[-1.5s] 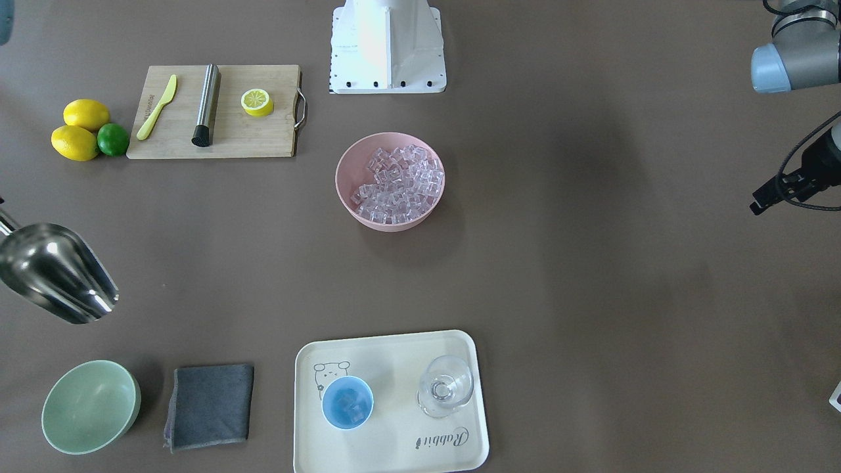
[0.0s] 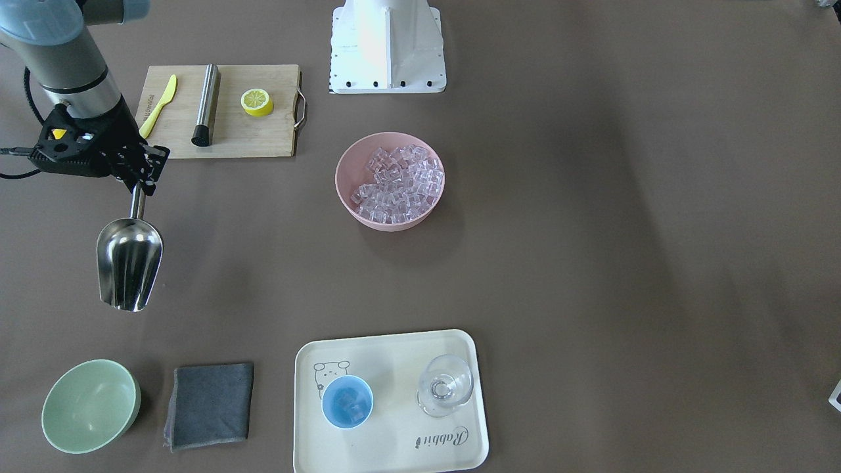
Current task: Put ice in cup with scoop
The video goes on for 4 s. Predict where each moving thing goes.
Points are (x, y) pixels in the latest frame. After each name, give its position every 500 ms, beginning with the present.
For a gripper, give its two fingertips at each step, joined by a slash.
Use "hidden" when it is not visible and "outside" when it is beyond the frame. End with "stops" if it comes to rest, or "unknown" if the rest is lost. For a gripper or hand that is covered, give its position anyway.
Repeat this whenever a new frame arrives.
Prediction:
metal ice scoop: (130, 255) (158, 251) (185, 248) (199, 246) (214, 244) stops
robot's right gripper: (148, 192)/(136, 191) (191, 193)/(180, 192) (213, 198)/(202, 197) (222, 196)/(211, 196) (238, 192)/(204, 190) (237, 177)/(187, 177) (140, 174)/(85, 177) outside outside

